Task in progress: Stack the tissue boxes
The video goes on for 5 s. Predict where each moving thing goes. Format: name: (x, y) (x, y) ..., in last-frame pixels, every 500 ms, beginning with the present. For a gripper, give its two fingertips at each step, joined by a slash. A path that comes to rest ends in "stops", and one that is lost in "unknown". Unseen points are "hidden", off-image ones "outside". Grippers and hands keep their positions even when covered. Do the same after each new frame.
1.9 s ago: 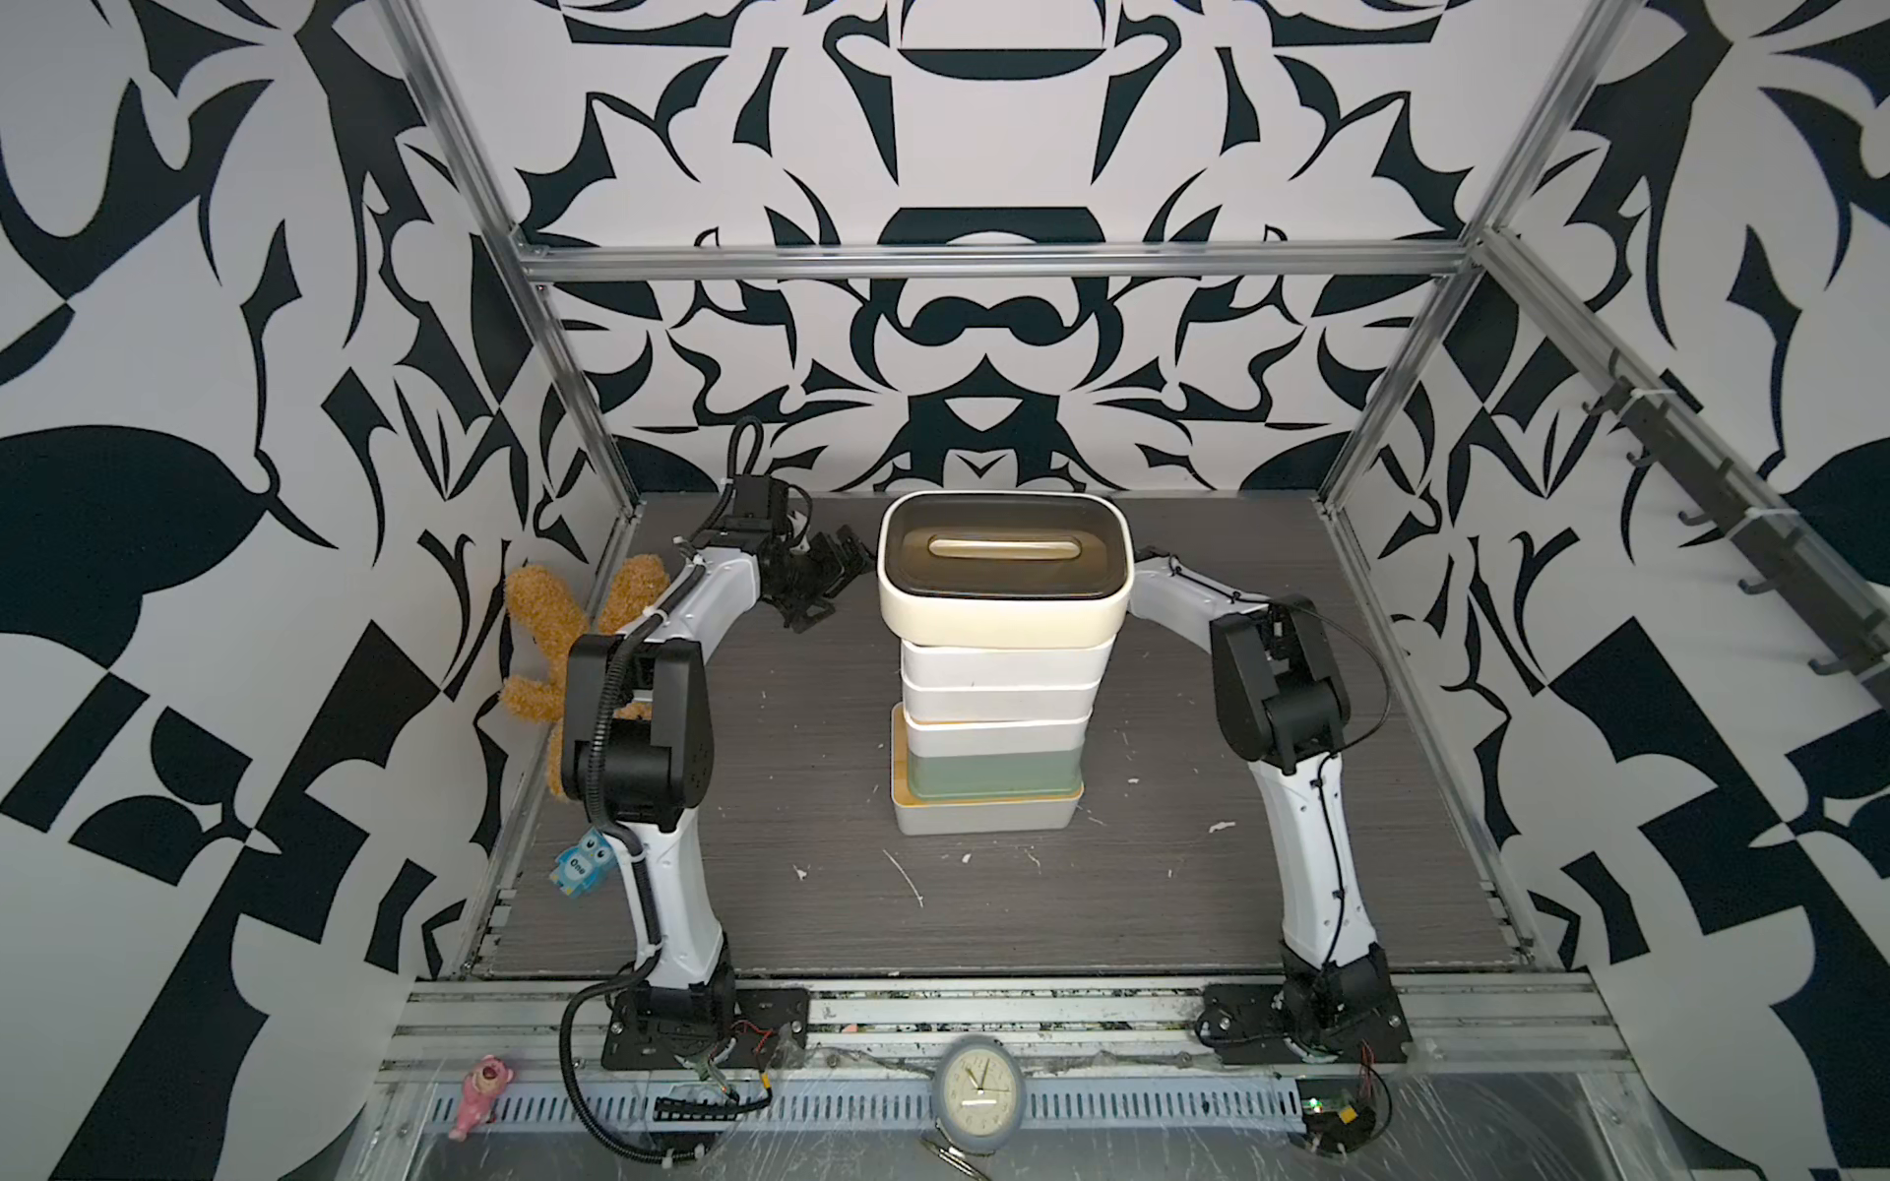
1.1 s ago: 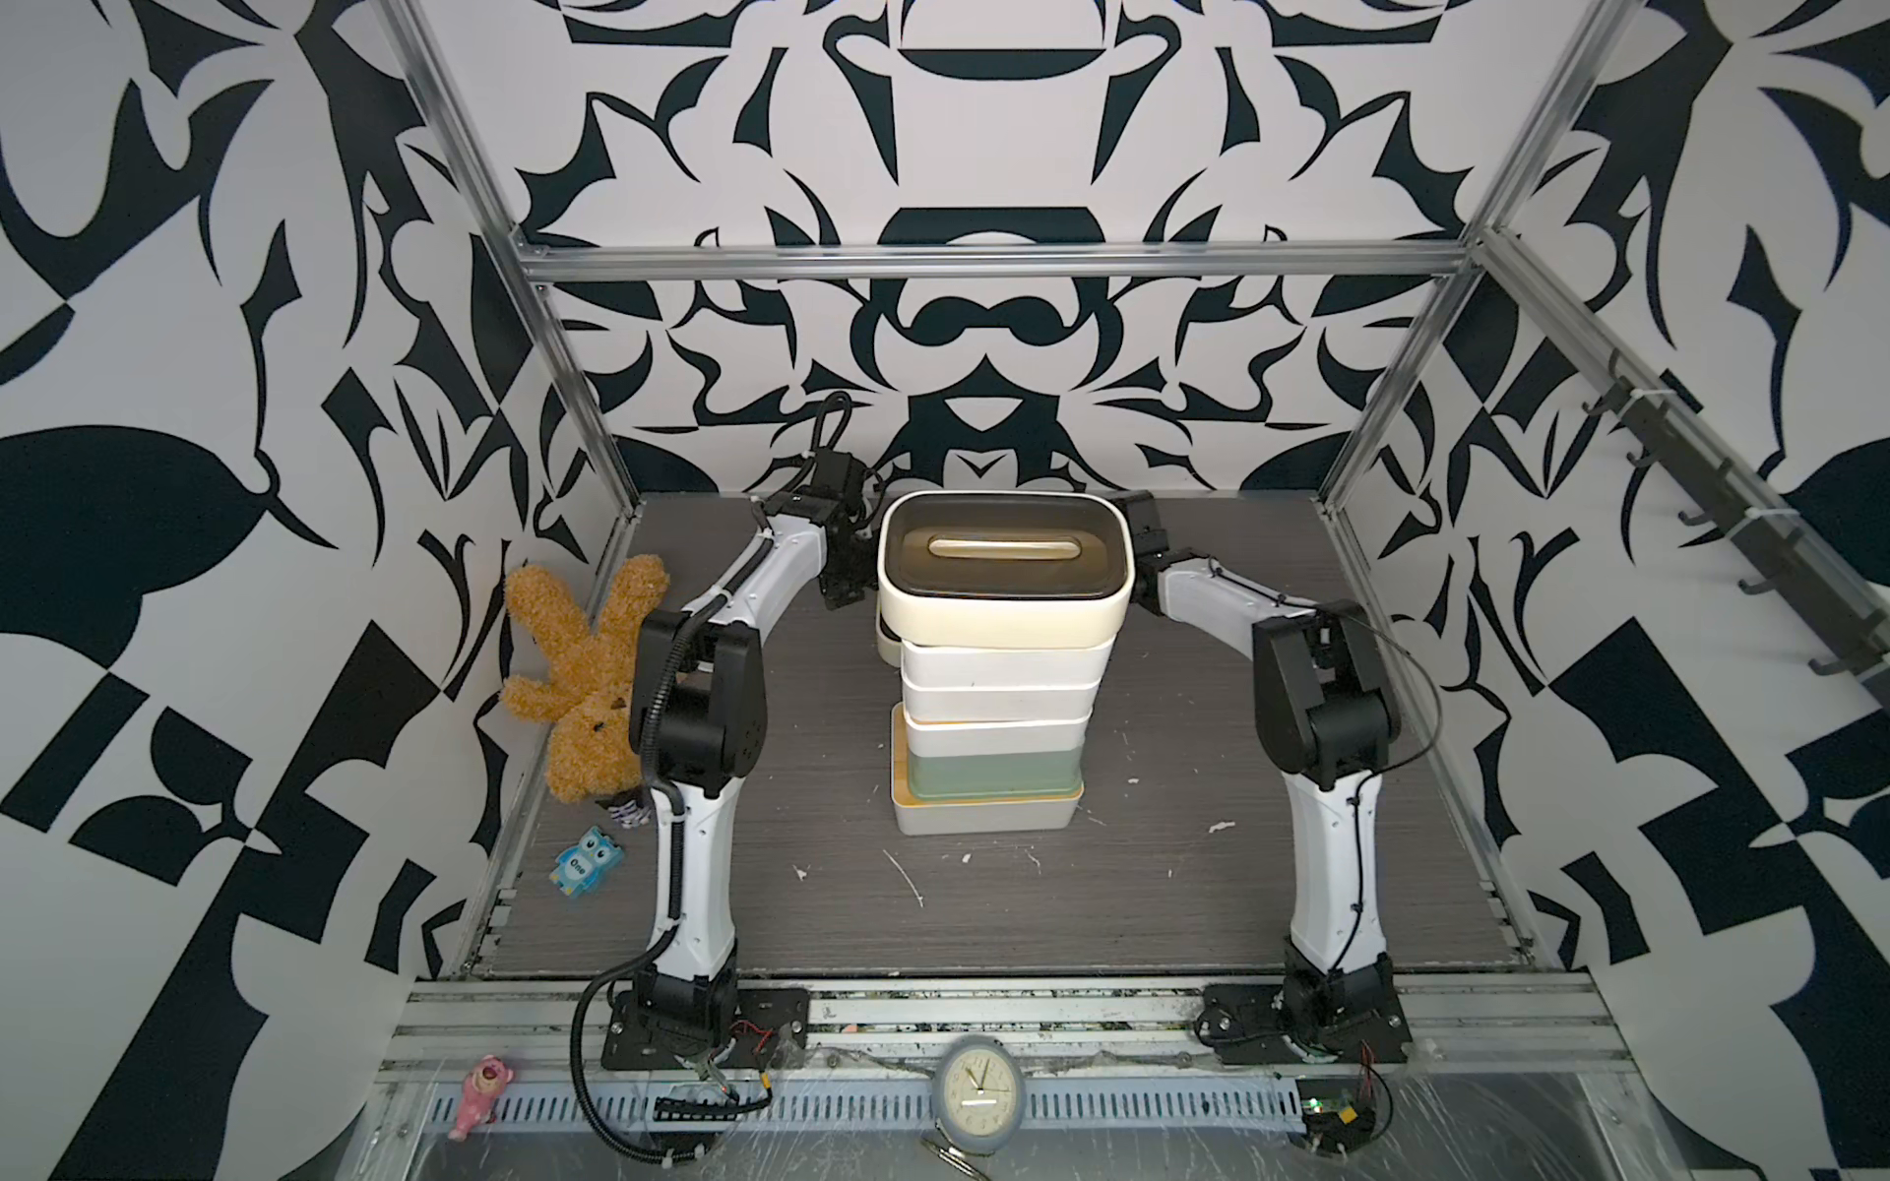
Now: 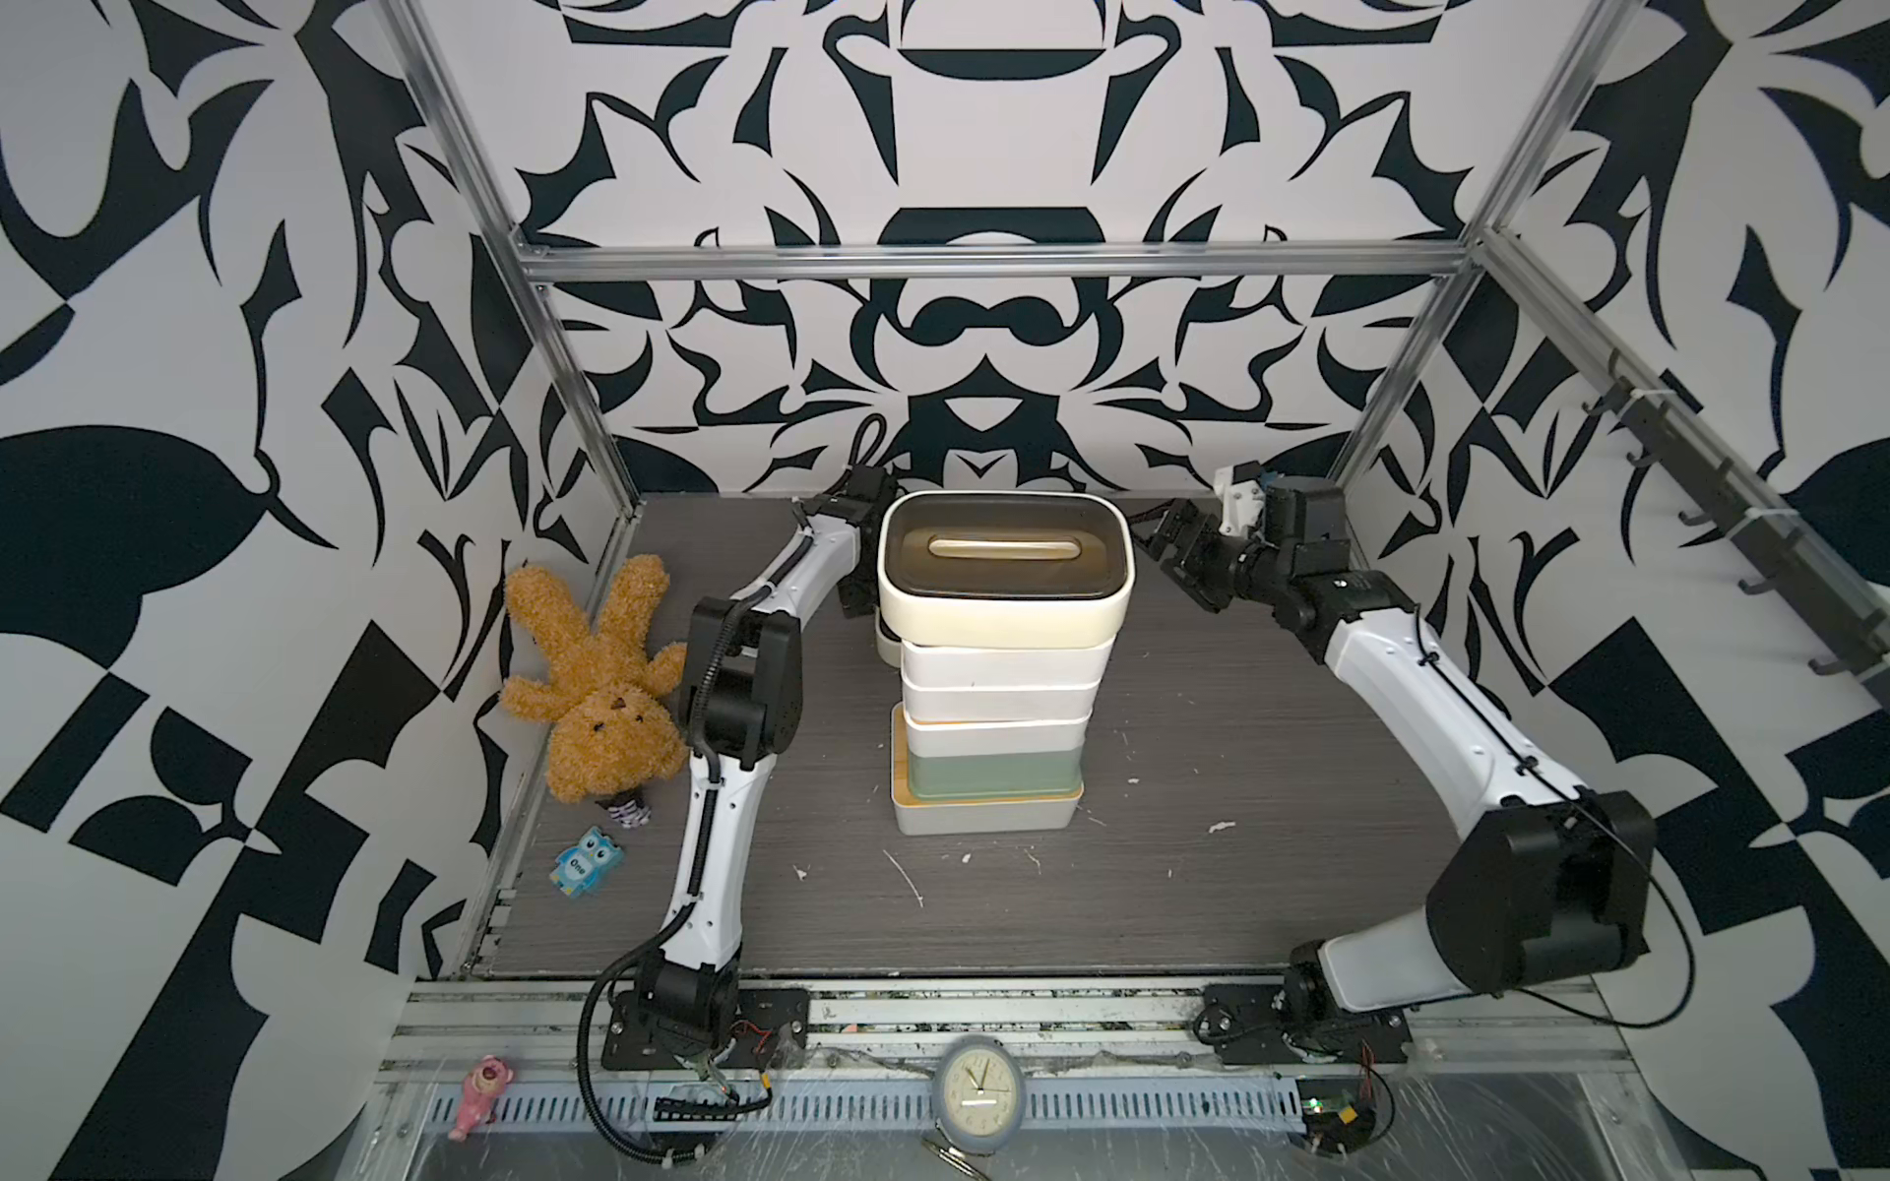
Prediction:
cream tissue box with brown lid: (954, 620) (948, 620) (933, 620) (857, 615) (781, 610) (715, 558) (731, 534) (766, 535) (799, 537) (822, 554) (831, 561)
robot's left gripper: (875, 608)/(920, 596) (867, 607)/(903, 599) (856, 614)/(888, 607) (787, 630)/(820, 616) (718, 659)/(754, 640) (666, 577)/(709, 561) (671, 513)/(724, 524) (710, 494)/(761, 529) (762, 483)/(805, 515) (781, 513)/(826, 547) (786, 515)/(831, 551)
robot's right gripper: (1124, 526)/(1160, 563) (1135, 535)/(1174, 571) (1156, 558)/(1198, 587) (1162, 557)/(1207, 588) (1179, 538)/(1224, 573) (1204, 487)/(1249, 520) (1181, 371)/(1218, 366) (975, 464)/(1013, 441) (941, 482)/(980, 459) (897, 491)/(940, 473) (867, 498)/(911, 483)

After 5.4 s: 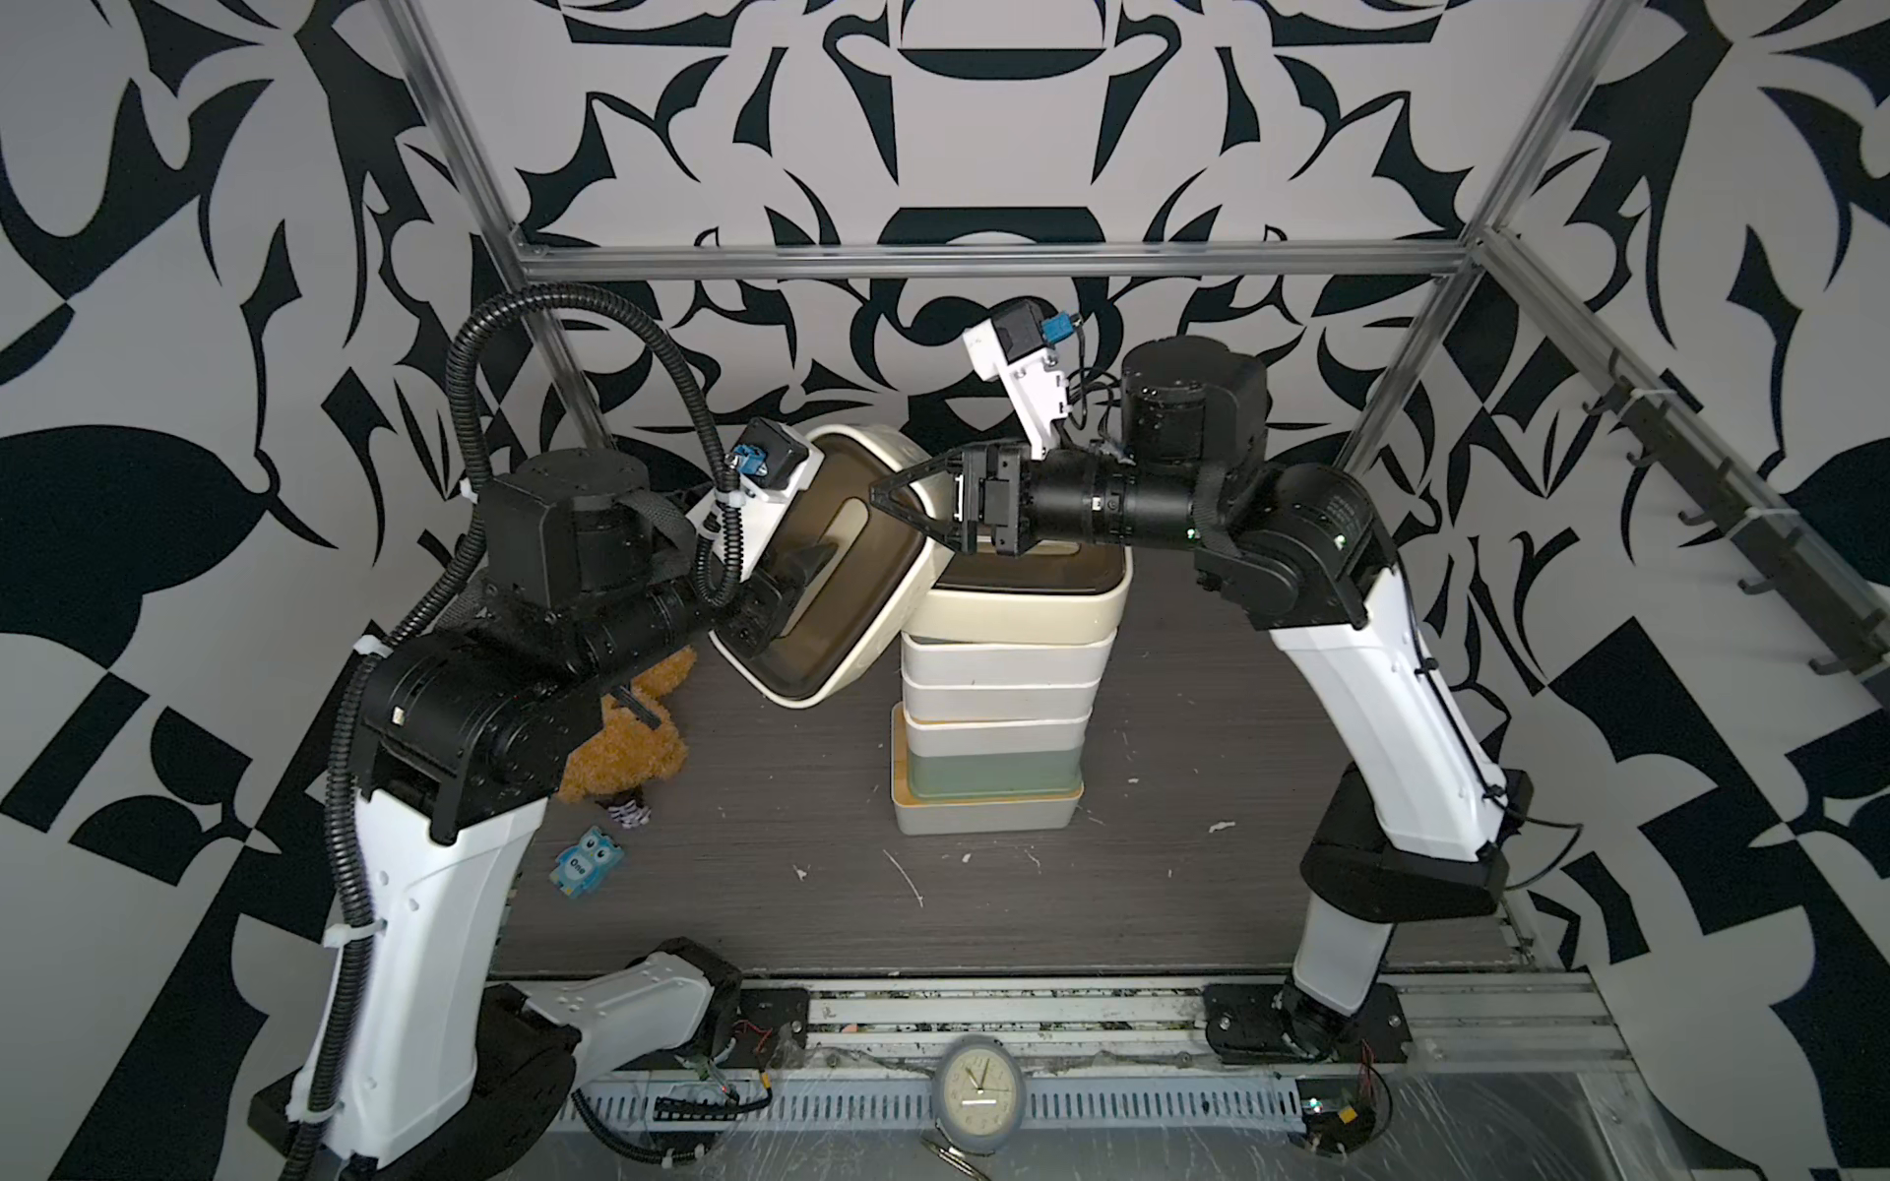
cream tissue box with brown lid: (836, 564) (823, 577) (817, 589) (817, 557) (825, 516) (825, 509) (820, 502) (817, 485) (827, 431) (963, 393) (1034, 387)
robot's left gripper: (783, 508)/(829, 547) (765, 492)/(829, 542) (727, 469)/(830, 541) (690, 455)/(806, 512) (707, 417)/(823, 474) (735, 396)/(842, 478) (707, 402)/(819, 489) (590, 392)/(736, 446) (567, 425)/(710, 442) (682, 436)/(797, 454) (728, 451)/(792, 438)
robot's right gripper: (872, 495)/(910, 486) (863, 507)/(900, 495) (858, 507)/(893, 495) (852, 480)/(886, 467) (863, 445)/(904, 427) (860, 438)/(903, 414) (849, 436)/(893, 412) (853, 407)/(901, 389) (876, 344)/(926, 346) (1046, 310)/(1090, 331) (1139, 315)/(1167, 367)

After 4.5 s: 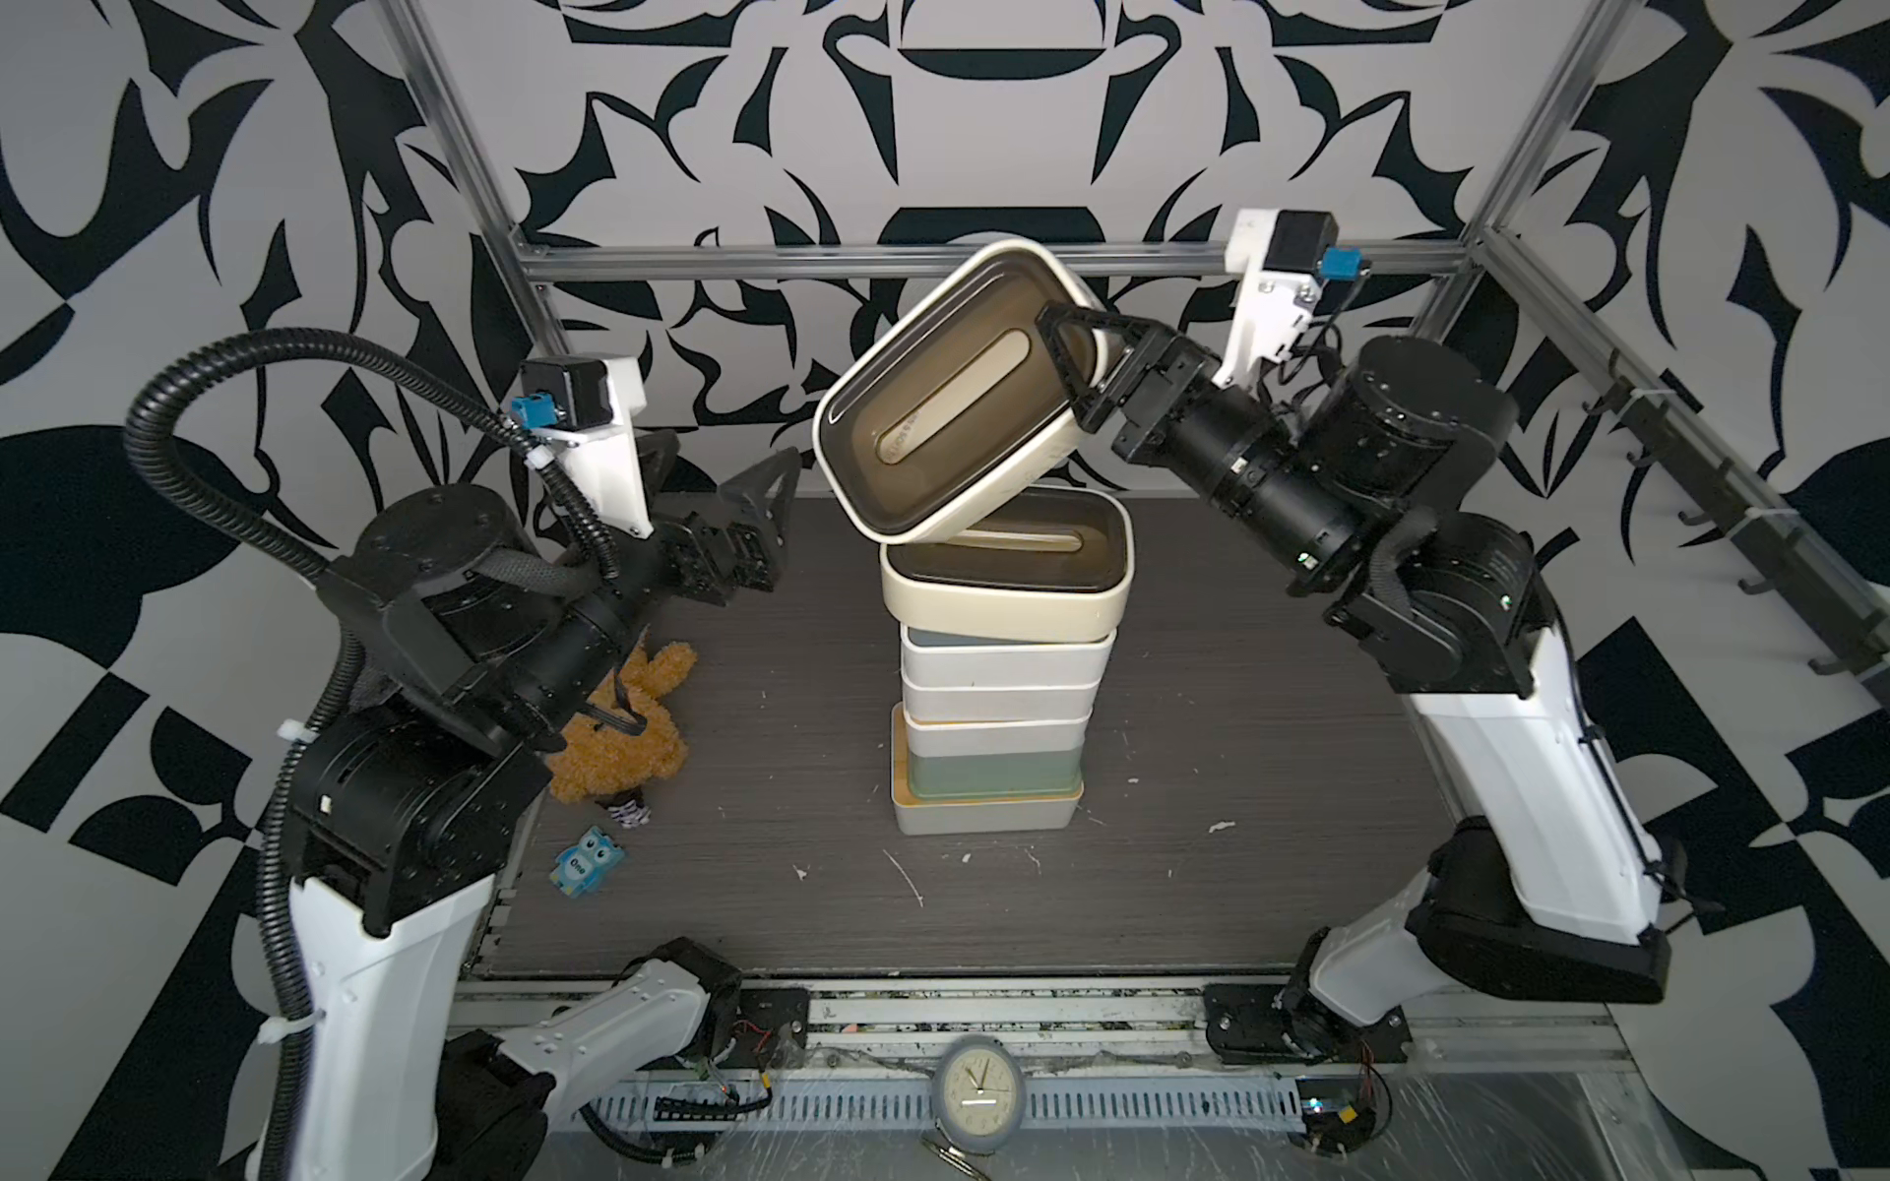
cream tissue box with brown lid: (963, 393) (1034, 387) (1031, 446) (1018, 463) (1014, 470) (1016, 478) stops
robot's left gripper: (682, 436)/(797, 454) (728, 451)/(792, 438) (765, 457)/(803, 443) (814, 475)/(849, 470) (824, 470)/(866, 468) (845, 460)/(893, 467) stops
robot's right gripper: (1046, 310)/(1090, 331) (1139, 315)/(1167, 367) (1131, 389)/(1148, 451) (1119, 410)/(1131, 473) (1113, 426)/(1122, 487) (1114, 429)/(1123, 489) (1112, 423)/(1121, 493) (1110, 427)/(1127, 503) (1103, 439)/(1137, 511) (1116, 437)/(1163, 501) (1144, 406)/(1213, 453)

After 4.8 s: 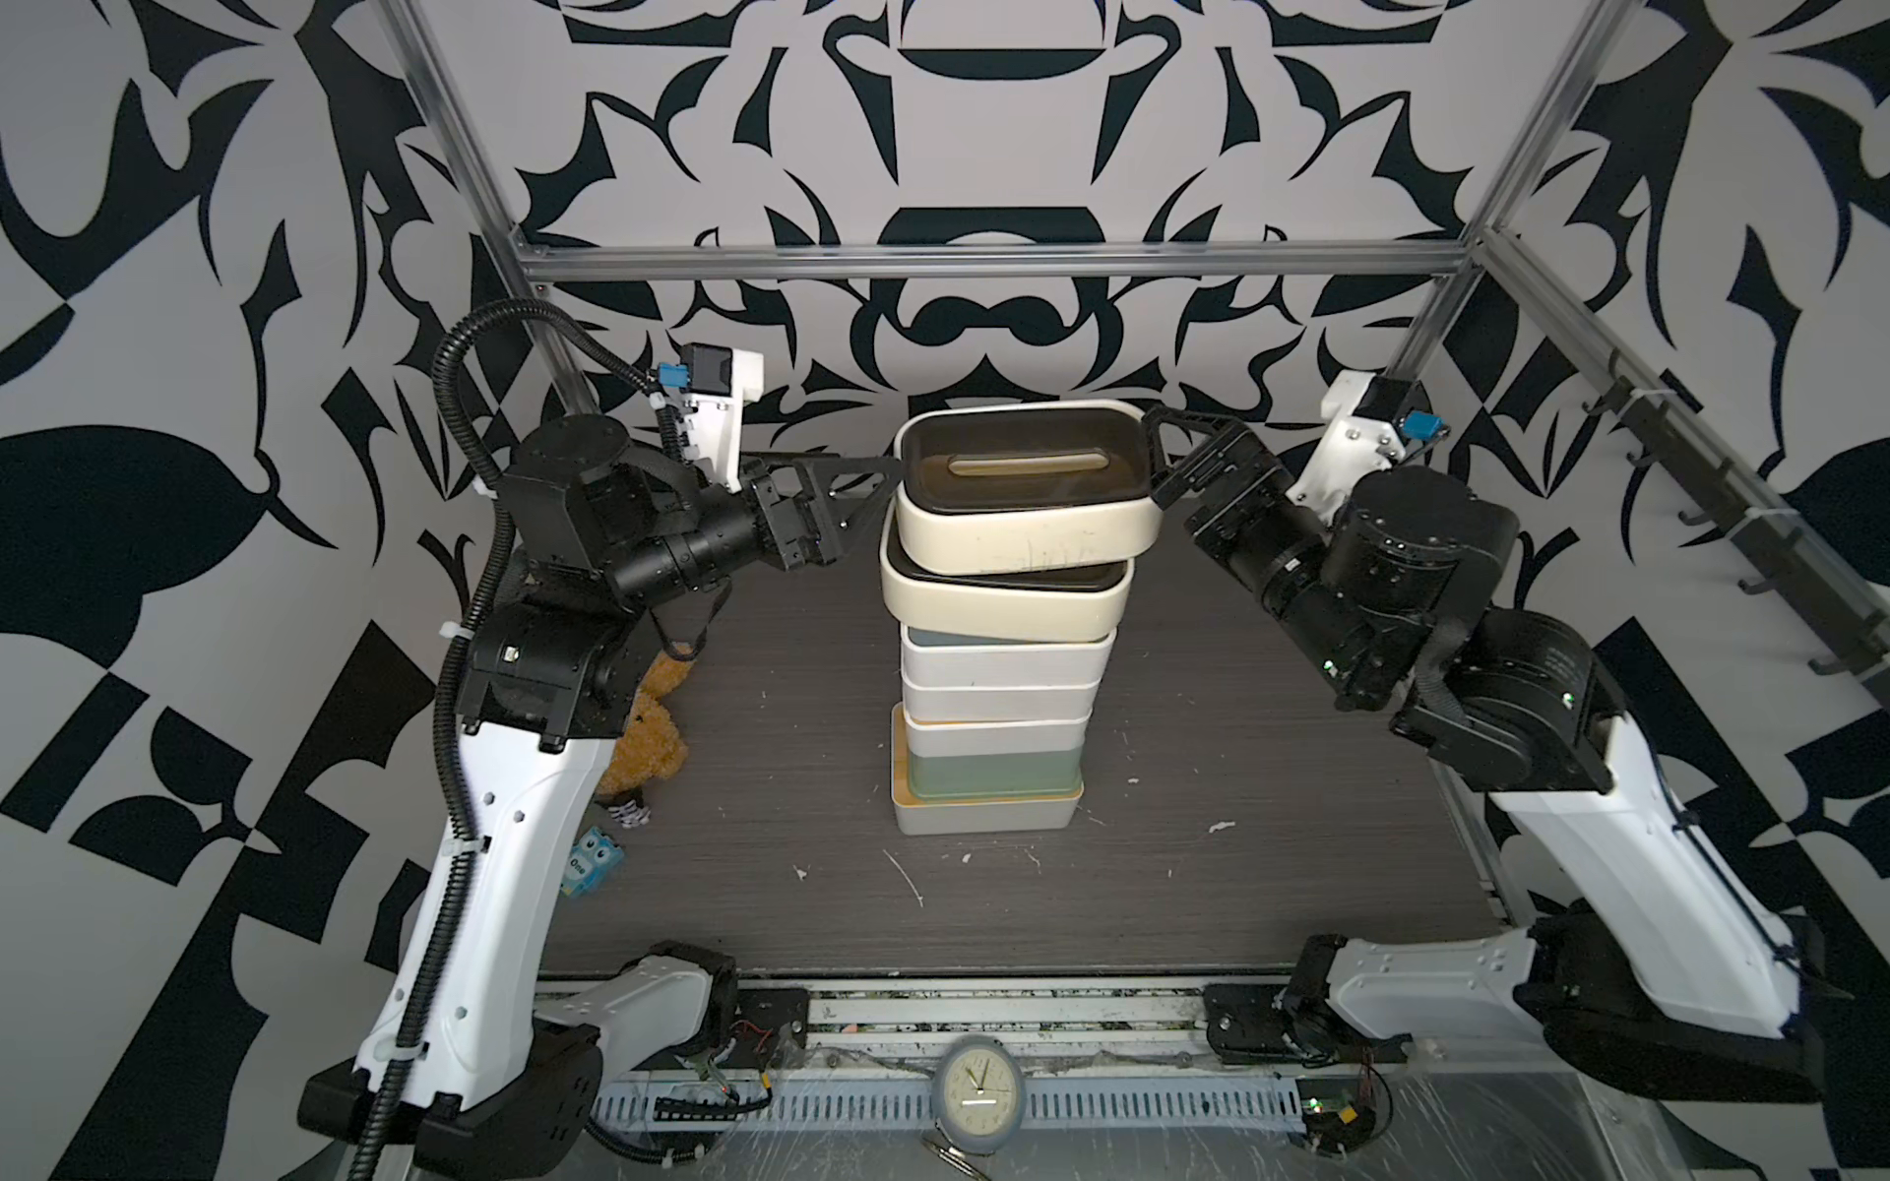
robot's left gripper: (841, 462)/(899, 470) (862, 469)/(908, 467) (882, 473)/(925, 458) (886, 470)/(927, 456) (891, 468)/(931, 457) (890, 468)/(931, 457) (888, 464)/(930, 453) (886, 463)/(928, 453) (879, 464)/(923, 454) (823, 462)/(886, 459) (744, 622)/(825, 607)
robot's right gripper: (1148, 415)/(1203, 473) (1123, 397)/(1206, 427) (1081, 409)/(1155, 433) (1081, 419)/(1148, 446) (1088, 419)/(1150, 450) (1098, 420)/(1152, 455) (1102, 435)/(1152, 470) (1102, 443)/(1151, 476) (1104, 447)/(1157, 480) (1143, 459)/(1222, 470) (1214, 507)/(1299, 524)

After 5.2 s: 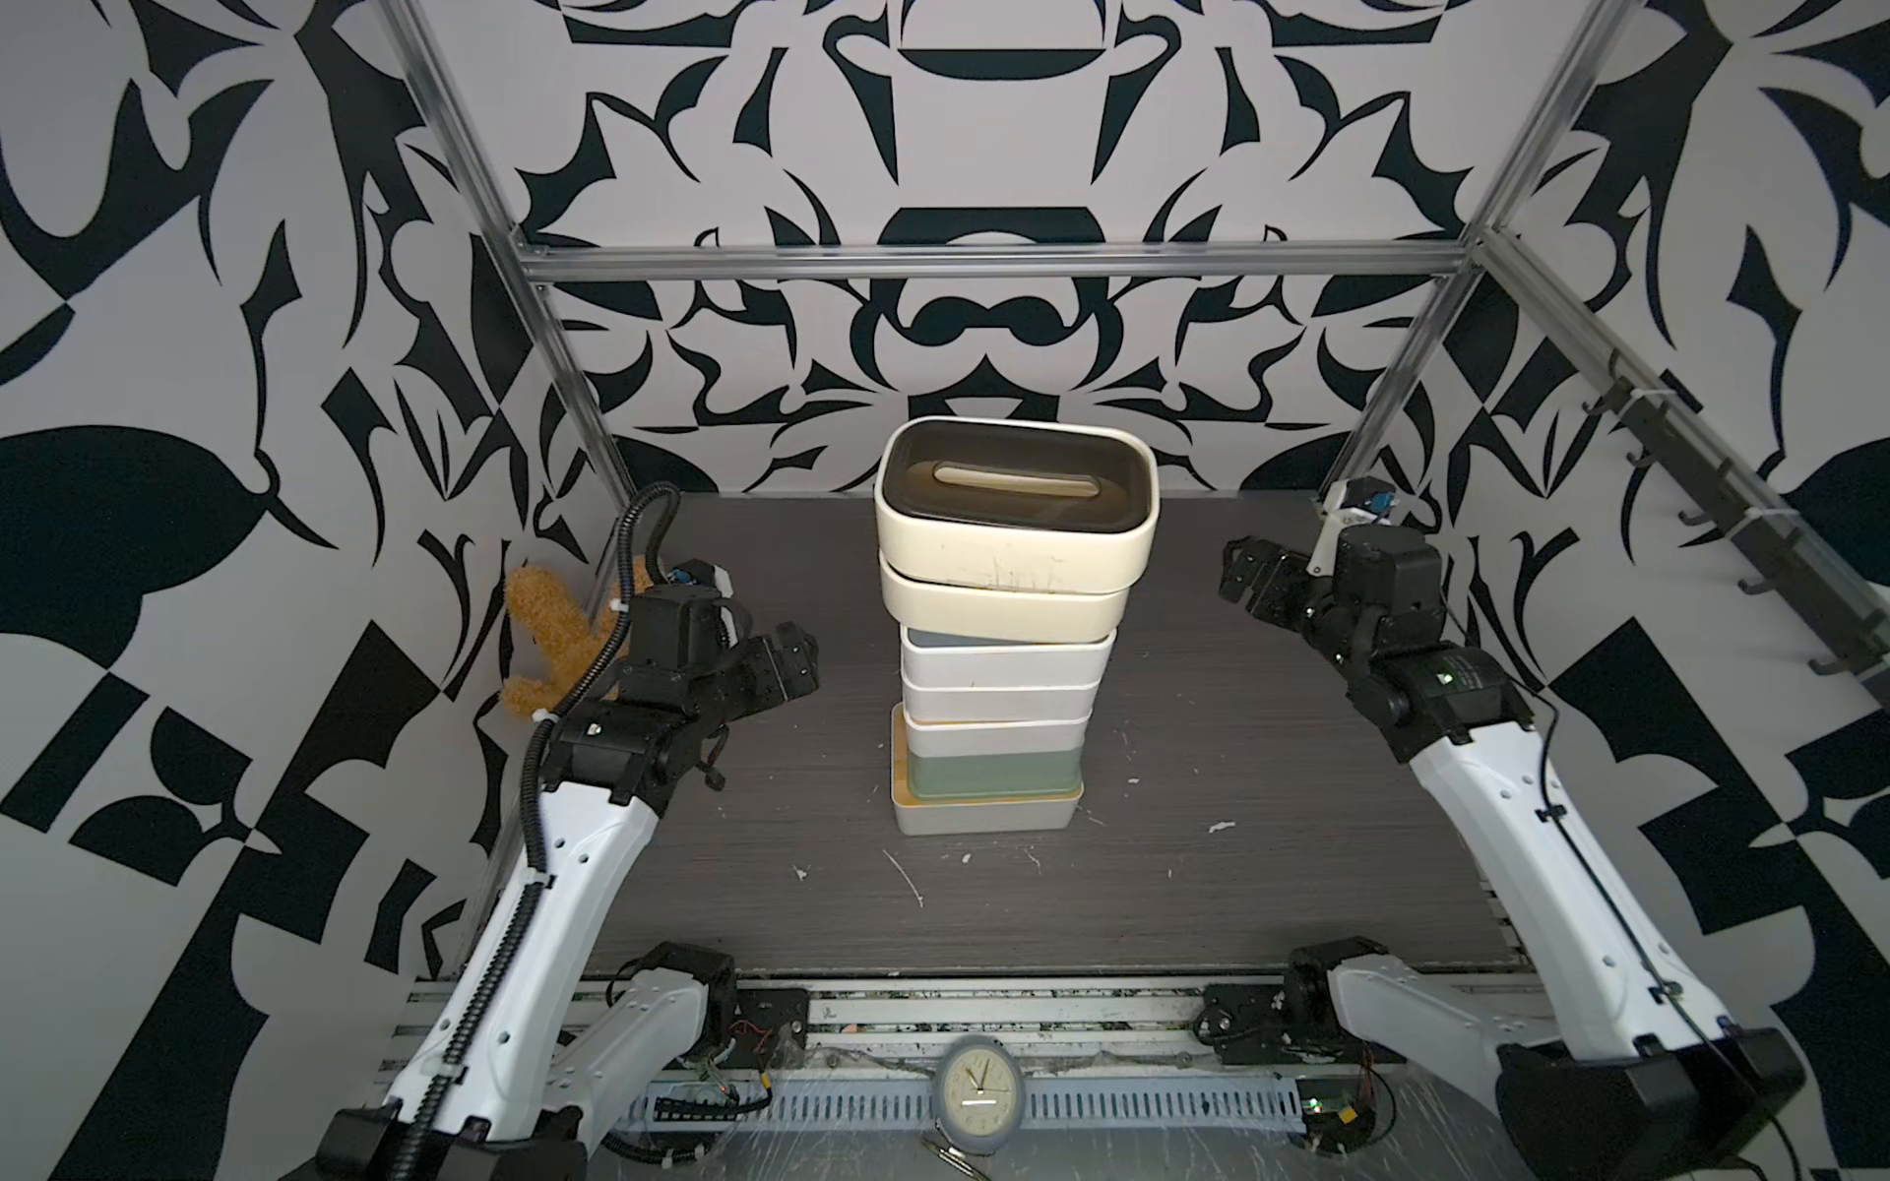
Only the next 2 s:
robot's left gripper: (733, 671)/(809, 646) (682, 682)/(754, 654) (696, 688)/(768, 677) (709, 673)/(781, 667) (711, 674)/(782, 668)
robot's right gripper: (1227, 547)/(1303, 574) (1224, 610)/(1295, 634) (1233, 652)/(1302, 673) (1239, 646)/(1310, 663) (1213, 679)/(1281, 688)

